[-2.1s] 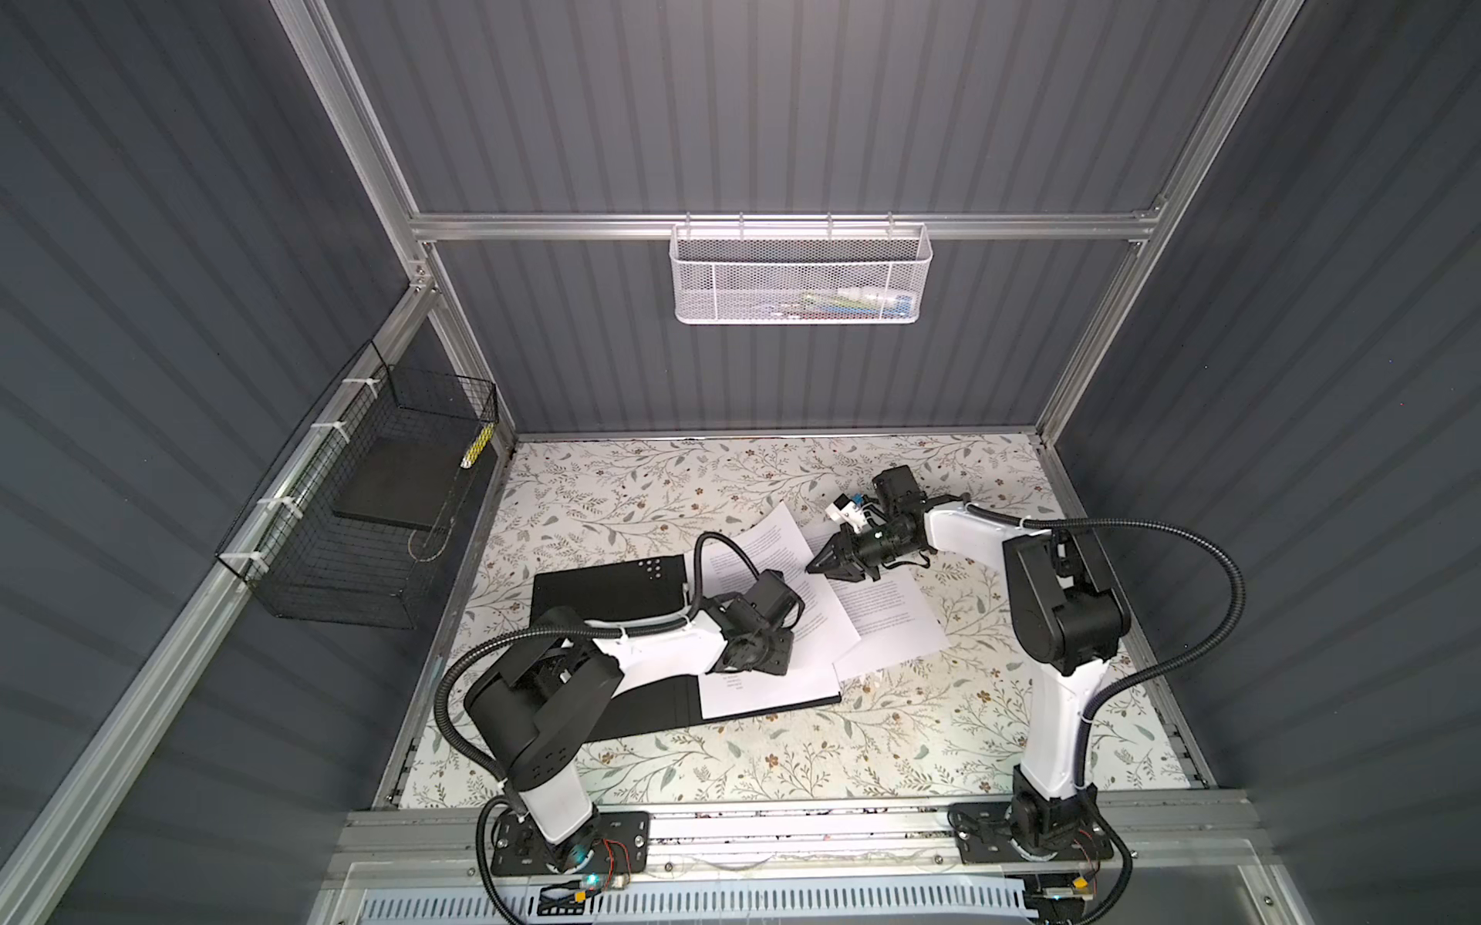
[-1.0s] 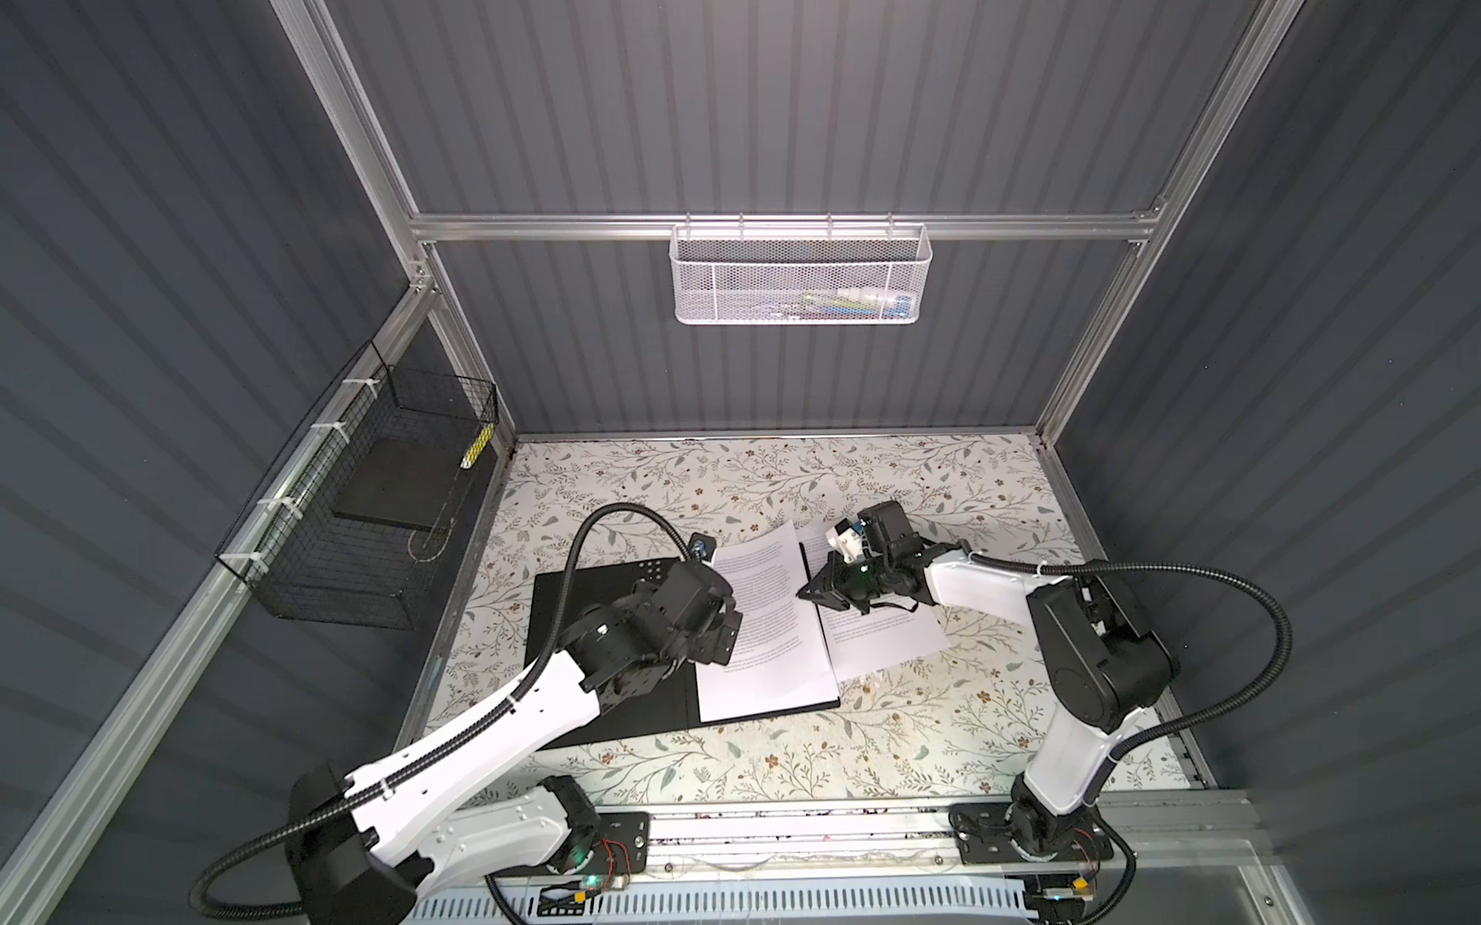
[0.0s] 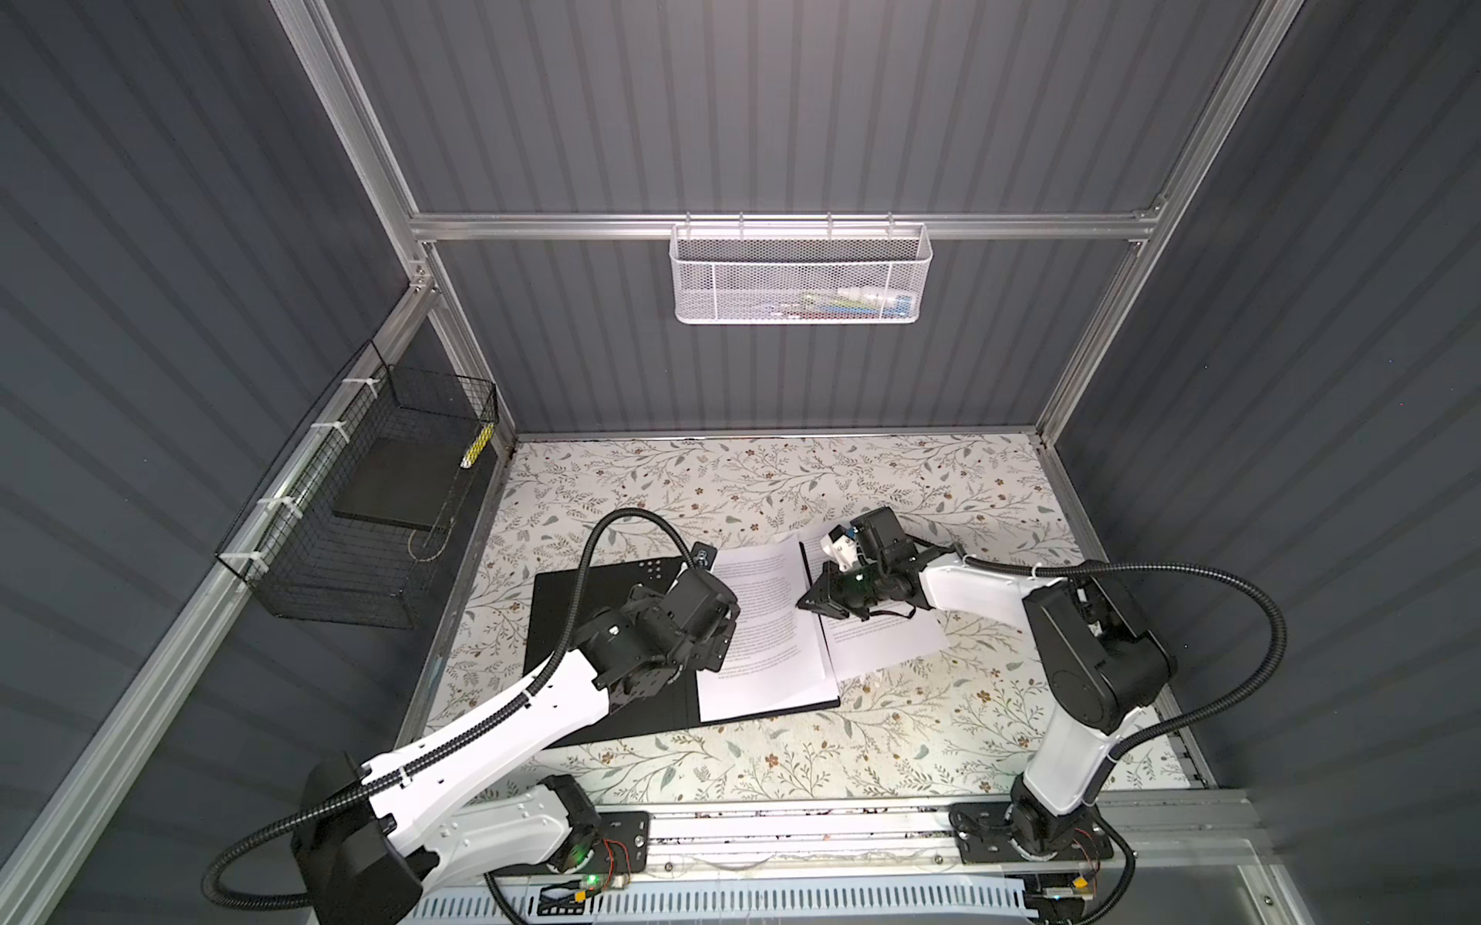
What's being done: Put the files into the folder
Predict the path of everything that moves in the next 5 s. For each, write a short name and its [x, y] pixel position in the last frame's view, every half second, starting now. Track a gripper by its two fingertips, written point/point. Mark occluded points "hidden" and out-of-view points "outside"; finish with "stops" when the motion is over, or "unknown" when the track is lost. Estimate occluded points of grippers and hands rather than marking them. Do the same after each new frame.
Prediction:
robot's left gripper: [655, 602]/[716, 625] [654, 603]/[715, 626] [655, 603]/[715, 626] [657, 604]/[717, 627] [746, 605]/[786, 619] [840, 605]/[850, 606] stops
robot's right gripper: [798, 605]/[799, 606] [795, 603]/[798, 605] [790, 602]/[803, 609] [796, 607]/[829, 621] [865, 556]/[908, 577] [897, 556]/[936, 586] [902, 578]/[938, 612] [907, 599]/[945, 636] [882, 575]/[916, 610] [865, 546]/[891, 578] [865, 532]/[886, 556]

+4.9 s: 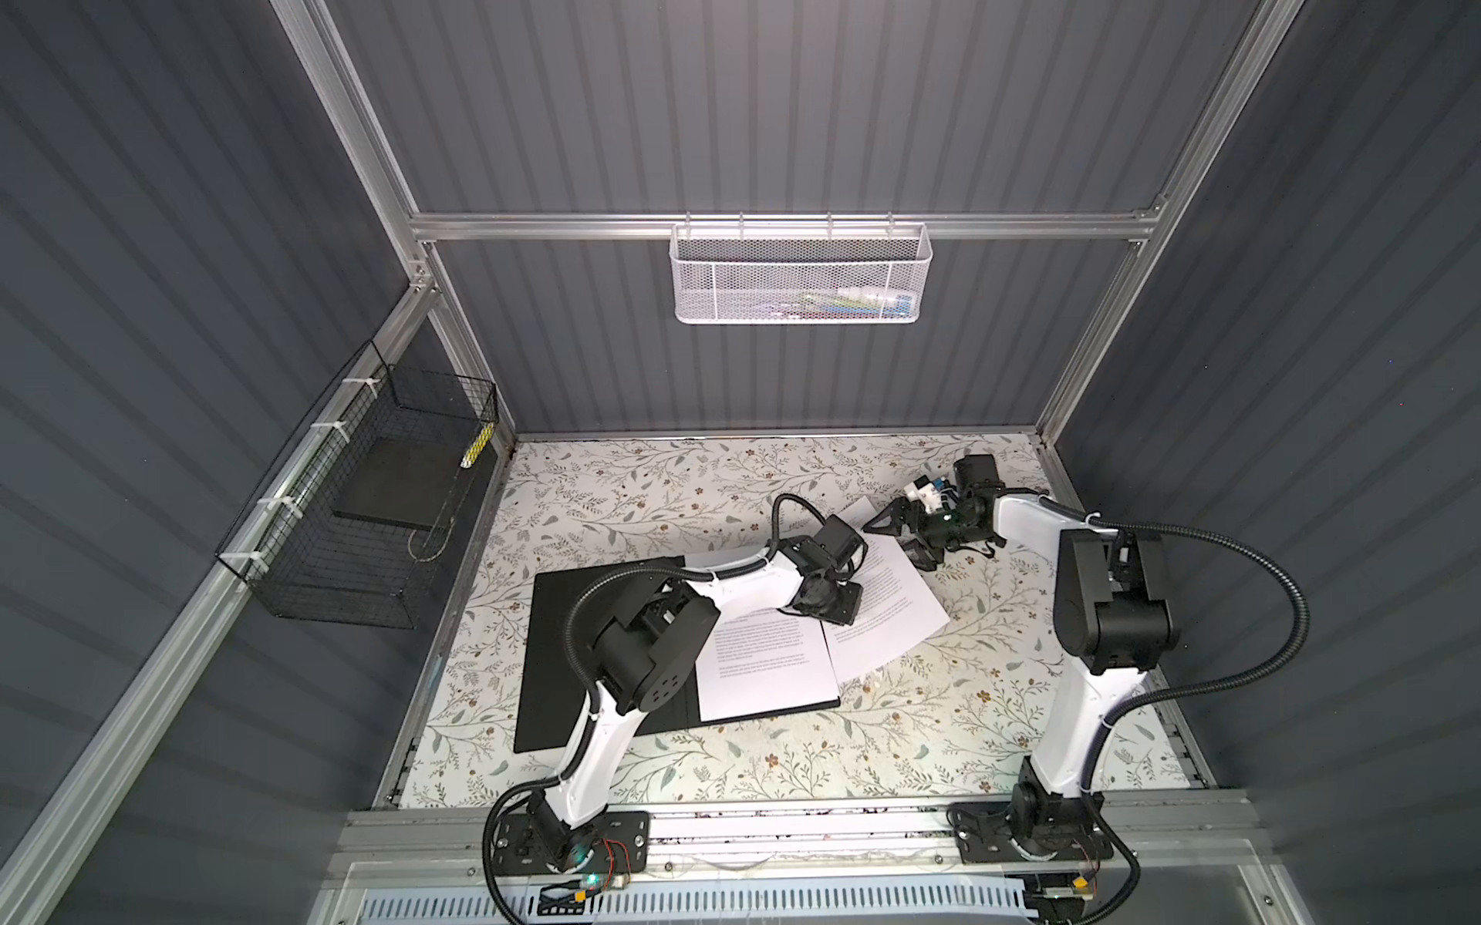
white printed sheet: [870, 590] [870, 587] [875, 580] [919, 552] [875, 532] [801, 536] [768, 606] [762, 607] stops
robot's left gripper: [845, 614]/[853, 617] [845, 614]/[853, 617] [850, 608]/[865, 612] [829, 531]/[859, 542] [696, 570]/[757, 594] [666, 576]/[730, 598] [667, 582]/[730, 604] stops
robot's right gripper: [863, 529]/[886, 556] [879, 555]/[886, 560] [895, 547]/[896, 547] [923, 525]/[924, 525] [860, 517]/[862, 517] [827, 509]/[829, 510] [811, 587]/[813, 587] [791, 583]/[793, 584] [788, 591]/[790, 592] stops

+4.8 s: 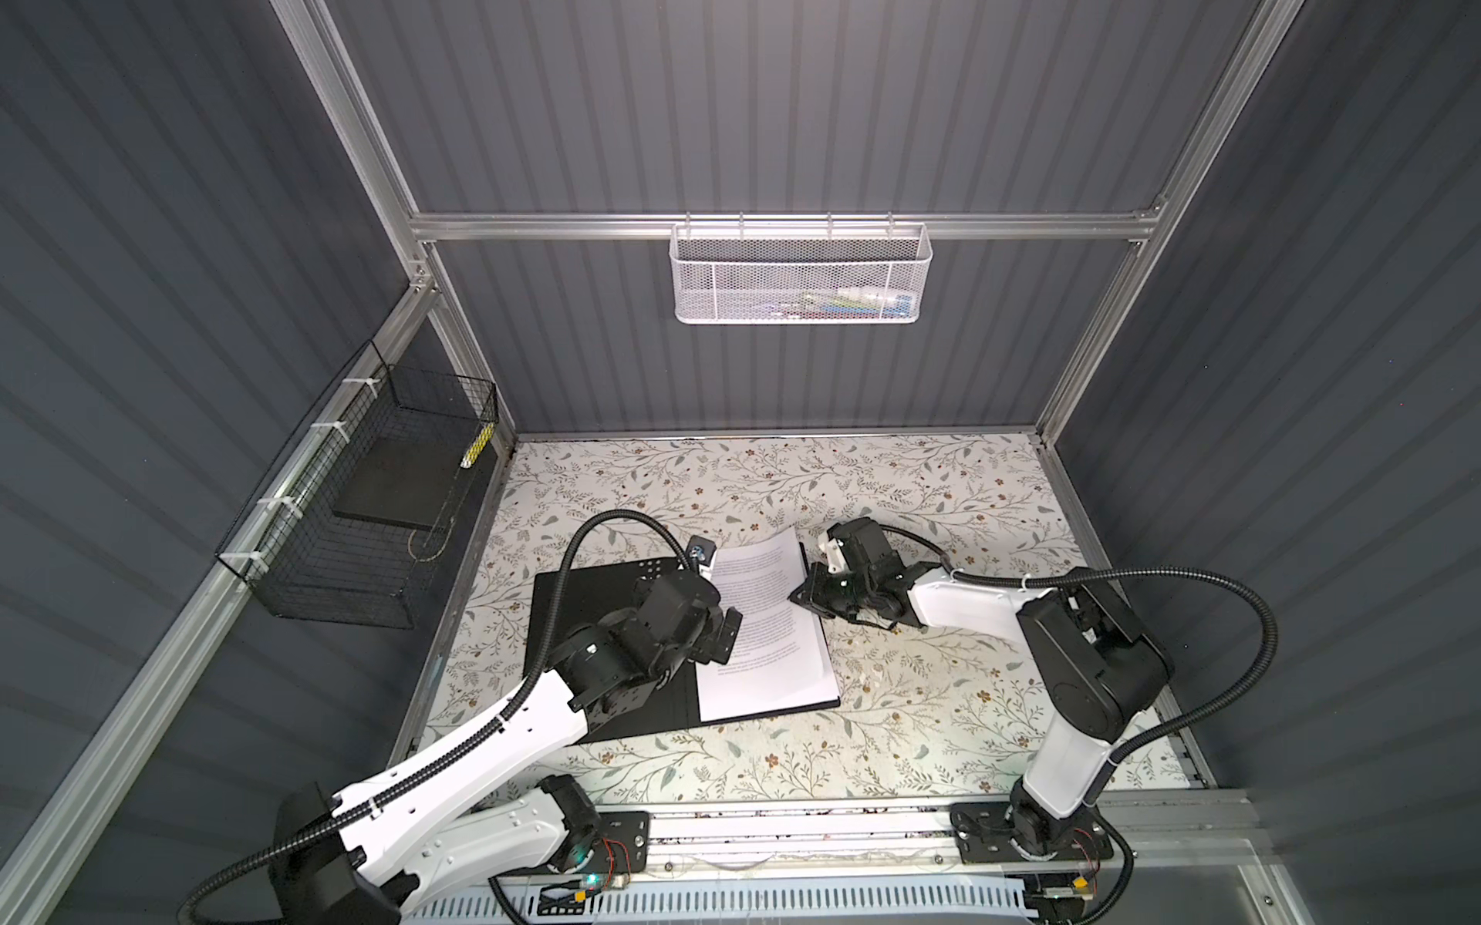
red folder with black interior: [676, 641] [676, 641] [676, 641] [676, 641] [676, 641] [676, 641] [728, 632] [768, 633] [785, 632] [798, 633] [796, 650]
white printed sheet: [759, 615] [759, 615] [759, 621] [759, 626] [759, 627] [759, 627] [811, 631] [849, 640] [866, 636] [880, 633] [881, 648]
robot's left gripper: [669, 589]/[731, 612] [670, 591]/[731, 613] [671, 598]/[732, 617] [671, 616]/[699, 618] [658, 627]/[659, 627] [683, 626]/[683, 626] [733, 619]/[734, 619] [781, 619]/[782, 618] [785, 618]/[785, 618] [808, 622]/[809, 621] [804, 633]/[805, 633]
robot's right gripper: [790, 597]/[792, 599] [789, 600]/[792, 601] [782, 598]/[801, 607] [792, 598]/[832, 615] [837, 571]/[881, 591] [848, 570]/[888, 590] [860, 573]/[897, 599] [882, 583]/[924, 613] [879, 568]/[920, 597] [900, 553]/[937, 586] [911, 544]/[949, 576]

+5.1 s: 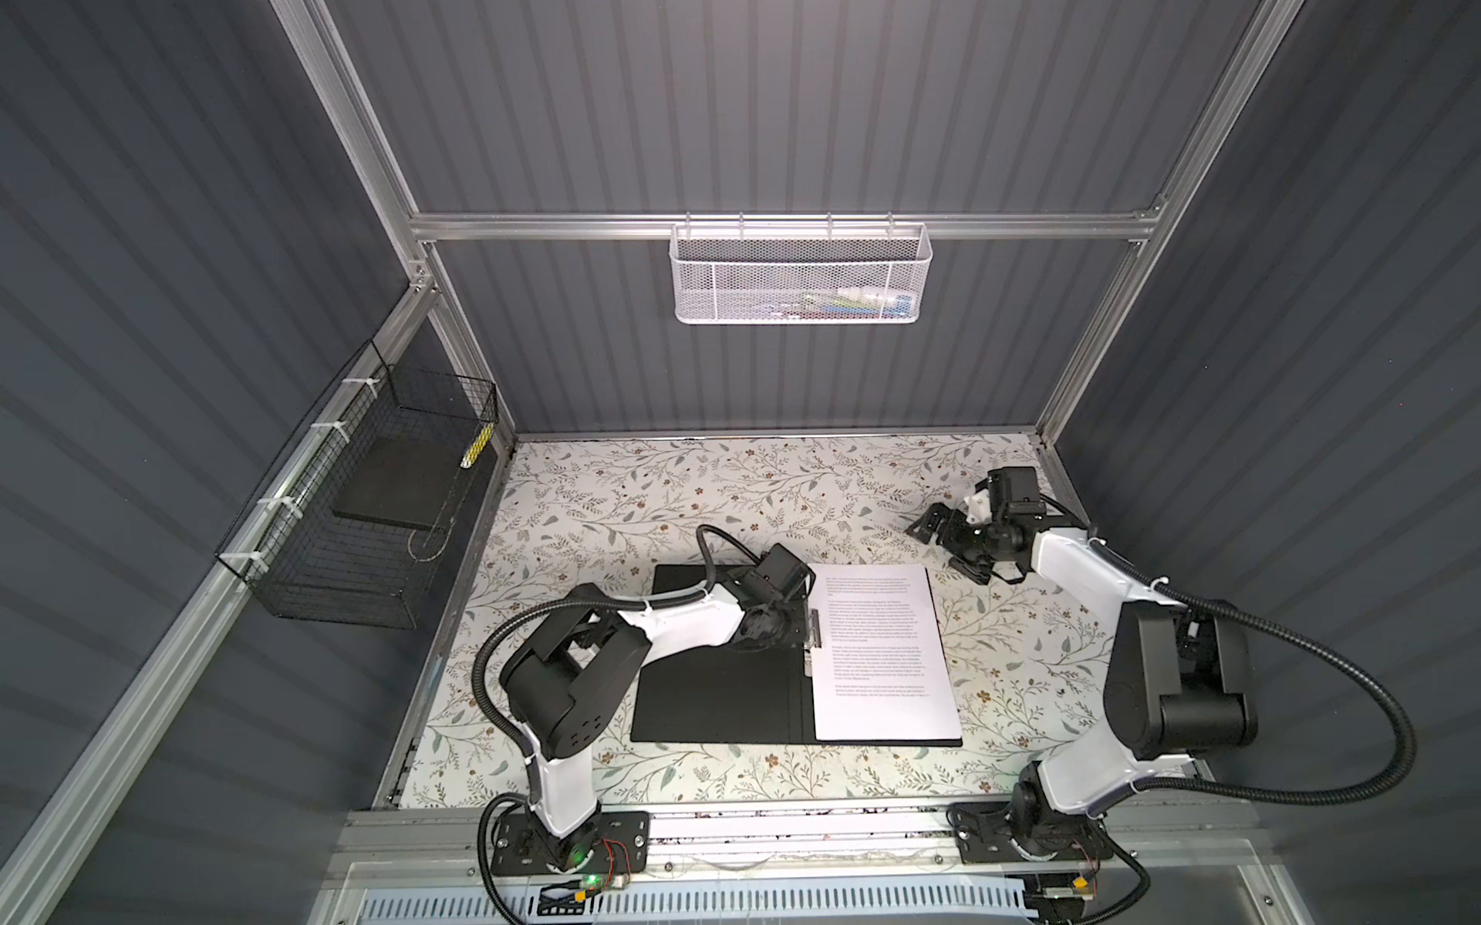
red folder with black interior: [796, 654] [796, 654] [796, 654] [796, 654] [796, 654] [796, 654] [795, 652] [790, 637] [784, 622] [780, 610] [780, 610]
white printed sheet: [882, 652] [882, 652] [882, 652] [882, 652] [882, 652] [882, 652] [880, 648] [871, 628] [863, 608] [856, 592] [856, 592]
robot's left gripper: [793, 632]/[794, 632] [715, 617]/[730, 613] [691, 645]/[714, 638] [691, 645]/[714, 638] [690, 644]/[714, 638] [673, 647]/[706, 638] [660, 647]/[701, 638] [659, 649]/[700, 640] [656, 649]/[697, 640] [668, 630]/[708, 621] [688, 616]/[723, 605]
robot's right gripper: [907, 532]/[947, 561] [804, 555]/[843, 564] [768, 585]/[805, 591] [759, 588]/[794, 595] [762, 599]/[796, 604] [783, 624]/[823, 628] [857, 724]/[873, 728] [869, 756]/[871, 756] [855, 718]/[856, 719] [866, 677]/[870, 678] [808, 598]/[823, 605]

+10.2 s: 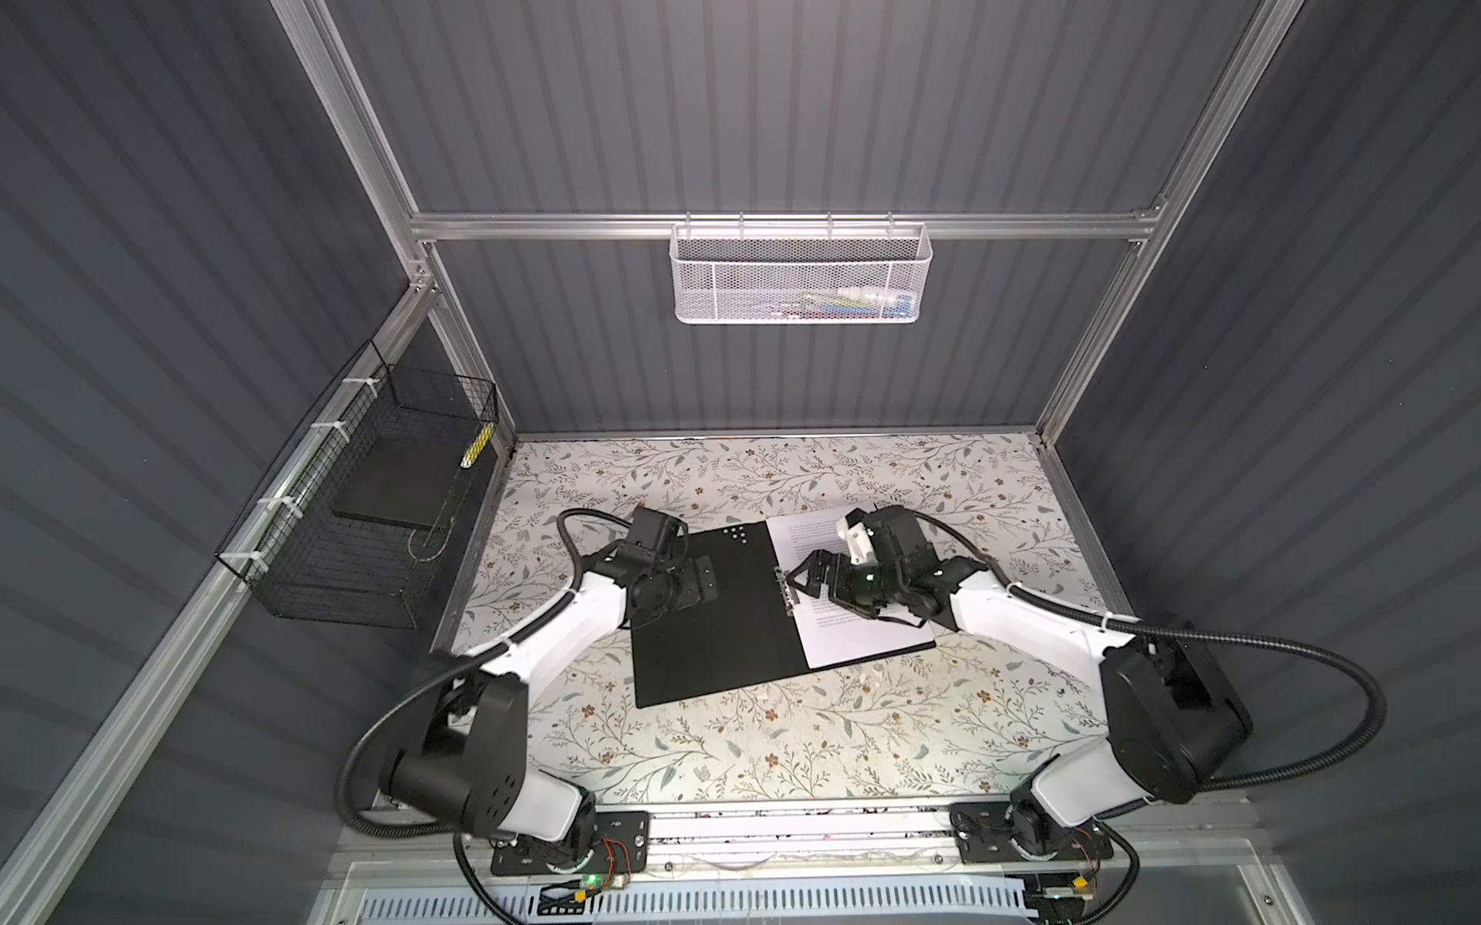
red folder with black interior: [771, 601] [771, 601] [772, 600] [775, 599] [780, 587] [786, 578] [812, 579] stops
white printed sheet: [849, 585] [849, 585] [851, 584] [854, 583] [845, 581] [824, 586] [817, 587] hidden hidden hidden hidden
robot's left gripper: [662, 603]/[713, 584] [615, 649]/[669, 627] [620, 653]/[671, 630] [640, 629]/[687, 607] [669, 578]/[711, 564] [711, 559]/[751, 552] [819, 587]/[864, 595] [857, 585]/[902, 593] [655, 557]/[716, 556] [576, 570]/[633, 556] [558, 580]/[613, 567]
robot's right gripper: [789, 579]/[828, 596] [883, 555]/[925, 579] [889, 564]/[925, 593] [882, 555]/[914, 585] [870, 557]/[901, 585] [854, 566]/[884, 595] [879, 545]/[908, 581] [949, 531]/[978, 570] [990, 530]/[1032, 568] [1013, 567]/[1067, 598] [999, 580]/[1054, 601]

